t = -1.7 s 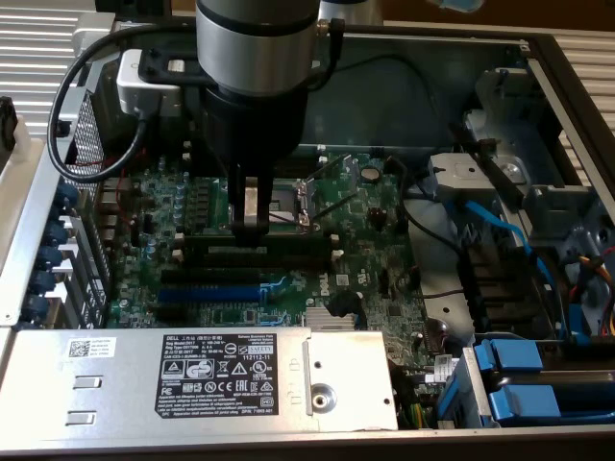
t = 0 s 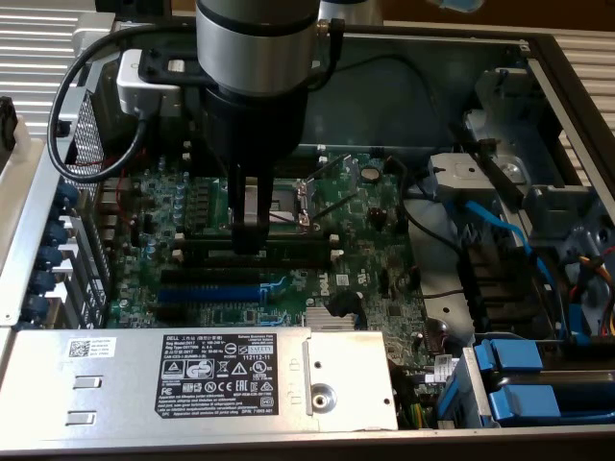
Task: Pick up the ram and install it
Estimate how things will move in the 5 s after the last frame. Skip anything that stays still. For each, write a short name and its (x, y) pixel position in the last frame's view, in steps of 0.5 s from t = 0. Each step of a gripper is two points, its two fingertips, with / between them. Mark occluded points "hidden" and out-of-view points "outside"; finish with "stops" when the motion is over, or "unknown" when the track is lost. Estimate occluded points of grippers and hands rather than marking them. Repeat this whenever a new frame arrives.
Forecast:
gripper: (249, 232)/(248, 251) (249, 232)/(248, 251) (249, 231)/(248, 251) (249, 230)/(248, 249) (249, 227)/(249, 247) (249, 227)/(248, 246) (249, 226)/(249, 246) (249, 226)/(248, 246) (249, 226)/(248, 246) (249, 234)/(249, 238) (249, 235)/(249, 236)

